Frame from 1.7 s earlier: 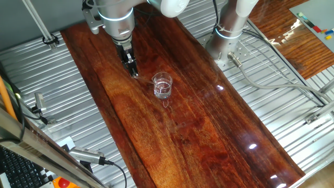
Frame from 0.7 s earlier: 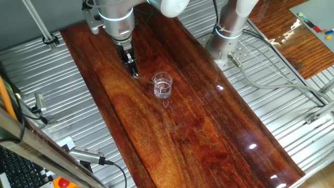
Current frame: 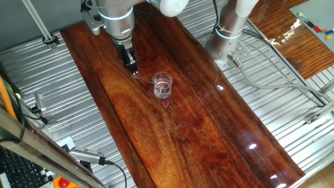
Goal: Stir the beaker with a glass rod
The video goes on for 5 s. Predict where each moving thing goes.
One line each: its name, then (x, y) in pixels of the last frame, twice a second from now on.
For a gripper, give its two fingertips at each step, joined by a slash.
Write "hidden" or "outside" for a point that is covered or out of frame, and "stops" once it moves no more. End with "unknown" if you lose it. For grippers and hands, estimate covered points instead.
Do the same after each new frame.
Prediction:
gripper: (134, 74)/(124, 62) (131, 71)/(127, 67) (129, 69)/(129, 69) (129, 69)/(129, 69) (131, 65)/(131, 65) (132, 60)/(132, 60) (132, 58)/(132, 58) (132, 59)/(132, 59) (136, 64)/(136, 64) (138, 69)/(138, 69) (138, 69)/(138, 69)

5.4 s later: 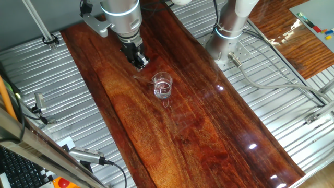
gripper: (139, 69)/(139, 69) (141, 72)/(140, 71) (144, 76)/(138, 71) (145, 76)/(138, 71) (143, 75)/(140, 72) (144, 77)/(137, 72) (142, 82)/(136, 76) (142, 81)/(136, 76) (141, 80)/(137, 77) (139, 78)/(138, 77) (140, 76)/(139, 76)

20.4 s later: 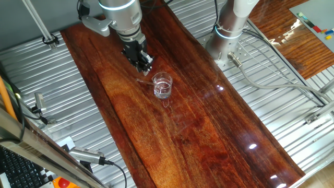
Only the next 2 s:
gripper: (145, 72)/(141, 70) (142, 71)/(138, 69) (141, 70)/(137, 68) (133, 64)/(132, 64) (130, 64)/(127, 63)

